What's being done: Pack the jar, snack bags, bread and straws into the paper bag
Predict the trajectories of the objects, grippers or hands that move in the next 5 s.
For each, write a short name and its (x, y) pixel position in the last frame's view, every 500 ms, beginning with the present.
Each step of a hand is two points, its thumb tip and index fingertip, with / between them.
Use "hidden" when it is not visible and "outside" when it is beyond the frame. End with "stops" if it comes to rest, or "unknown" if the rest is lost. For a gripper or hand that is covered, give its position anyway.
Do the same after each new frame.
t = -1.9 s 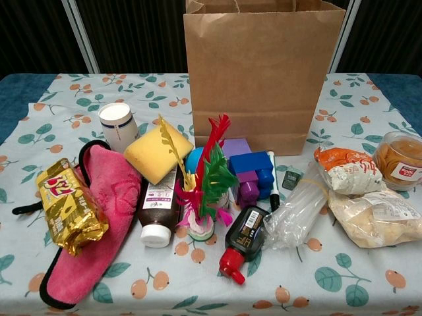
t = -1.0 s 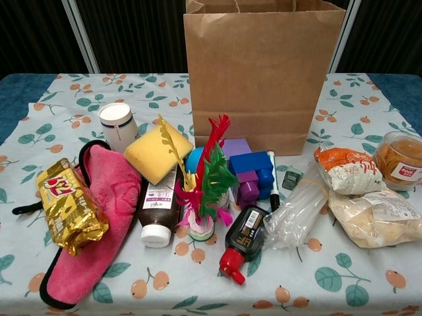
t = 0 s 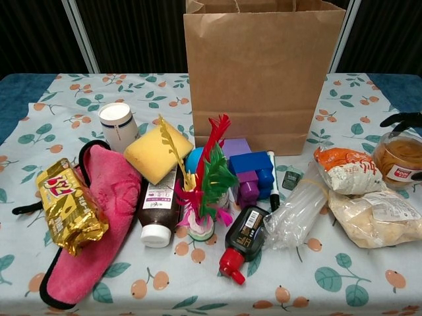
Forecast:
clear jar with red label: (399, 161) (399, 135) (415, 45) hidden hidden (266, 2) hidden hidden hidden hidden hidden
right robot hand: (411, 177)/(392, 133) (402, 176)/(377, 139) outside outside outside outside outside outside (410, 145)/(377, 97) (373, 171)/(346, 127) (354, 188)/(332, 146)

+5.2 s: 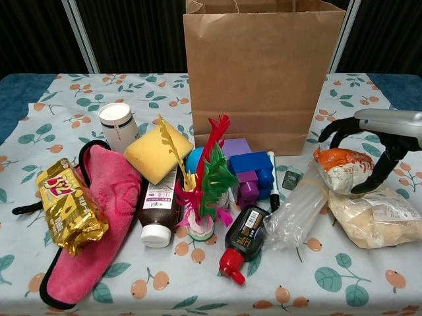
orange and white snack bag: (347, 171) (359, 169) (387, 89) hidden (292, 1) (298, 4) hidden hidden hidden hidden hidden
right robot hand: (351, 192)/(332, 150) (361, 175)/(339, 150) (393, 97)/(373, 61) outside outside outside outside outside outside (410, 244)/(360, 193) (390, 233)/(367, 199)

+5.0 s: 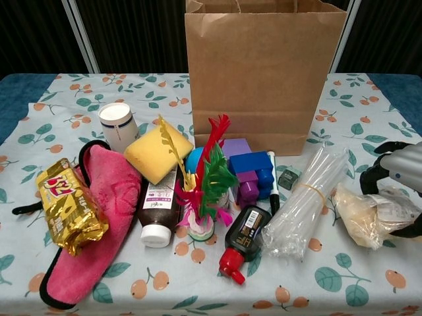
bread in clear wrapper: (377, 215) (393, 124) hidden hidden (255, 1) hidden hidden hidden hidden hidden hidden
right robot hand: (390, 233)/(367, 199) (410, 158)/(394, 99) outside outside outside outside outside (375, 177)/(324, 138) (343, 203)/(293, 168) (328, 212)/(285, 179) (315, 205)/(294, 185)

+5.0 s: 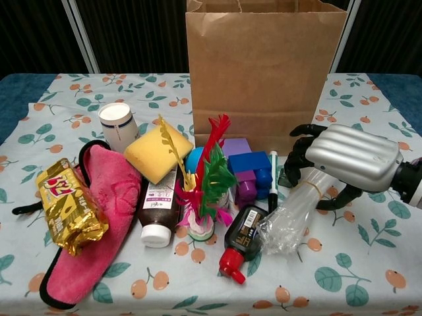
bundle of clear straws: (302, 201) (307, 160) hidden hidden hidden hidden (270, 3) (228, 7) (211, 9) stops
right robot hand: (315, 205)/(294, 185) (324, 169)/(306, 141) outside outside outside outside outside outside outside outside outside

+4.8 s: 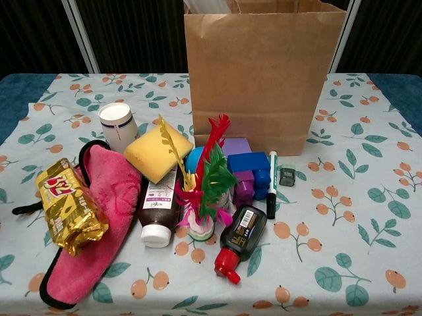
gold snack bag: (71, 207) (71, 207) (71, 207) (71, 207) (71, 207) (65, 202) (53, 185) (31, 155) hidden hidden hidden
left robot hand: outside (0, 221)/(38, 157) (1, 245)/(87, 181) (28, 244)/(102, 195) (47, 244)/(114, 201) (47, 231)/(102, 200) (40, 210)/(87, 183) (18, 180)/(67, 151) outside outside outside

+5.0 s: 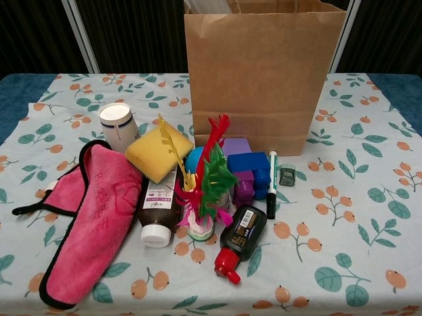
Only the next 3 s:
bundle of clear straws: (211, 9) (211, 9) (211, 9) (205, 9) (192, 11) stops

